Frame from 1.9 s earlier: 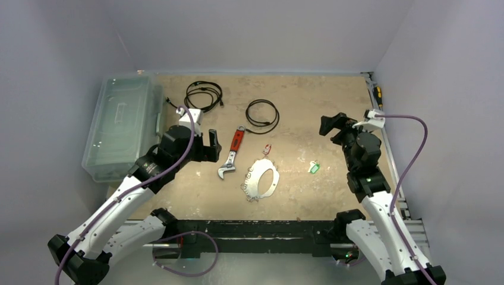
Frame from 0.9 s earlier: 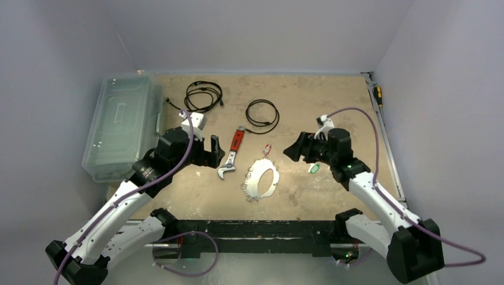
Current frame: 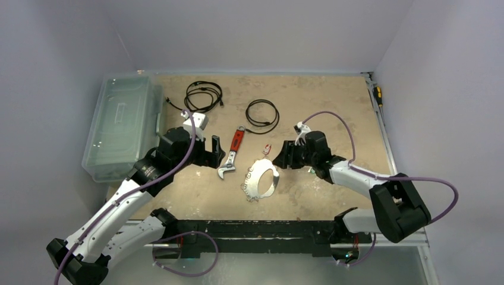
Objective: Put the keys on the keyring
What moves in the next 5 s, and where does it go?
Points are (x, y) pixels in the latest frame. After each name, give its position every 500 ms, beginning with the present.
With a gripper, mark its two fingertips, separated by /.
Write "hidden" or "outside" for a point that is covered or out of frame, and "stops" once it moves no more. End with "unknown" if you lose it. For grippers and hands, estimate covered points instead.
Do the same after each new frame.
metal oval plate with keyrings: (261, 179) (261, 179) (261, 179) (260, 179) (260, 179) (260, 177) (265, 166) (270, 155) (266, 168) (265, 178) (257, 184)
key with red tag: (267, 150) (267, 150) (267, 150) (267, 150) (267, 150) (267, 150) (269, 144) (271, 139) (257, 159) (251, 168) hidden
robot's left gripper: (201, 146)/(224, 153) (201, 146)/(224, 153) (201, 146)/(223, 153) (200, 146)/(223, 153) (200, 145)/(223, 153) (200, 145)/(222, 153) (207, 143)/(228, 153) (223, 134)/(238, 149) (236, 142)/(241, 156) (238, 154)/(240, 163) (238, 161)/(239, 171)
robot's right gripper: (273, 162)/(282, 161) (272, 165)/(280, 165) (274, 166)/(279, 165) (275, 166)/(278, 166) (276, 167)/(276, 167) (275, 164)/(275, 164) (275, 153)/(275, 153) (276, 144)/(276, 144) (266, 156)/(266, 156) (262, 165)/(262, 165) (255, 171)/(255, 171)

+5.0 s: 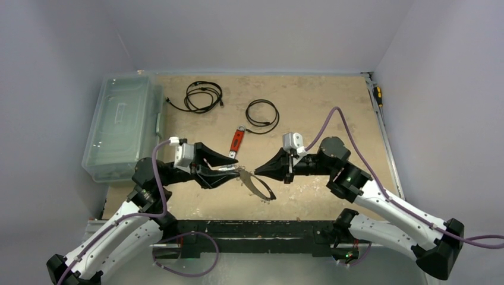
robot's left gripper: (239, 161)/(240, 172) (242, 164)/(243, 173) (246, 168)/(246, 175) (248, 171)/(248, 177) (249, 172)/(249, 176) (249, 174)/(249, 178) (249, 175)/(249, 178) (247, 177)/(247, 178) (246, 174)/(246, 175) stops
robot's right gripper: (254, 171)/(254, 171) (251, 173)/(251, 173) (251, 172)/(251, 172) (251, 172)/(251, 172) (250, 173)/(250, 173) (249, 173)/(249, 173) (247, 174)/(247, 174) (247, 176)/(248, 166) (253, 171)/(255, 158) (247, 171)/(248, 162) (246, 171)/(247, 161)

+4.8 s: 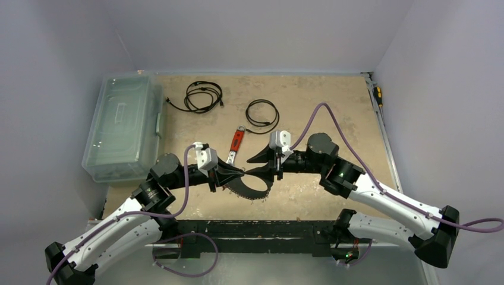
robot's right gripper: (246, 171)/(247, 161) (246, 171)/(247, 161) (245, 176)/(246, 169) (244, 177)/(245, 166) (263, 152)/(283, 138) (293, 135)/(313, 138) (308, 143)/(327, 154) (314, 156)/(331, 169) (317, 157)/(327, 166) (317, 159)/(324, 165) (319, 162)/(321, 163)

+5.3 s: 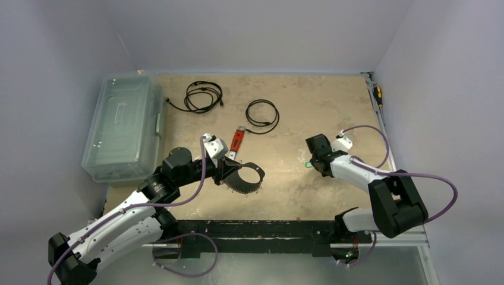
metal oval plate with keyrings: (244, 178) (242, 177) (240, 175) (237, 175) (230, 180) (230, 180) (233, 182) (232, 177) stops
key with green tag: (311, 165) (295, 168) (287, 171) (284, 173) (284, 173) (284, 174) (285, 174) (285, 175) (286, 175) (286, 176) (279, 176)
robot's left gripper: (241, 164)/(241, 165) (240, 164)/(241, 165) (233, 159)/(234, 160) (237, 160)/(238, 161) (226, 162)/(227, 163) (230, 164)/(231, 165) (233, 167)/(234, 168) (228, 162)/(228, 162) stops
robot's right gripper: (320, 162)/(320, 162) (301, 160)/(301, 160) (288, 160)/(288, 160) (282, 158)/(295, 160) (279, 160)/(295, 160) (278, 167)/(286, 166) (277, 172)/(283, 170) (277, 171)/(283, 169) (280, 173)/(283, 172) (283, 173)/(283, 173) (275, 164)/(275, 164)

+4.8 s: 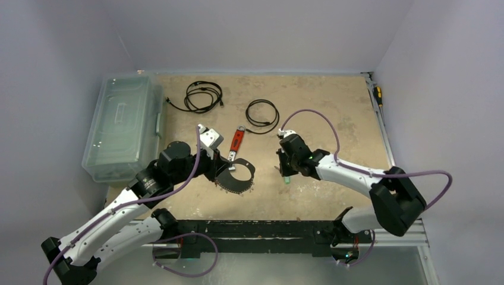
metal oval plate with keyrings: (235, 176) (235, 176) (235, 176) (236, 178) (238, 183) (240, 189) stops
key with green tag: (284, 176) (271, 178) (269, 181) stops
robot's left gripper: (231, 162)/(231, 163) (231, 163)/(231, 163) (231, 163)/(231, 164) (232, 164)/(232, 164) (235, 168)/(235, 169) (238, 175)/(238, 176) stops
robot's right gripper: (281, 170)/(281, 170) (269, 168)/(269, 168) (265, 171)/(268, 171) (263, 178)/(278, 175) (264, 183)/(275, 181) (265, 182)/(274, 181) (267, 183)/(274, 182) (268, 185)/(273, 184) (271, 182)/(271, 182) (272, 181)/(278, 180) (273, 182)/(277, 182)

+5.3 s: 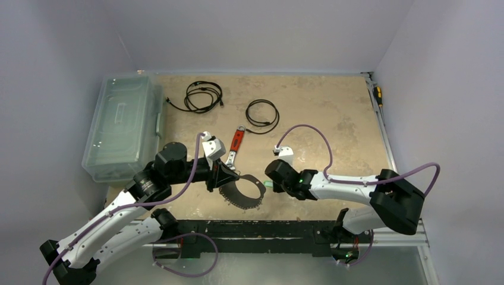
key with green tag: (270, 183) (271, 183) (275, 168) (281, 157) (277, 159) (268, 168) (261, 177) (263, 185) (257, 185) (250, 182) (247, 180)
robot's right gripper: (274, 182)/(276, 182) (277, 180)/(277, 180) (277, 165)/(277, 165) (283, 153)/(283, 153) (278, 154)/(278, 154) (269, 166)/(269, 166) (260, 176)/(260, 176) (260, 180)/(260, 180) (254, 182)/(254, 182) (251, 177)/(251, 177) (248, 174)/(248, 174)

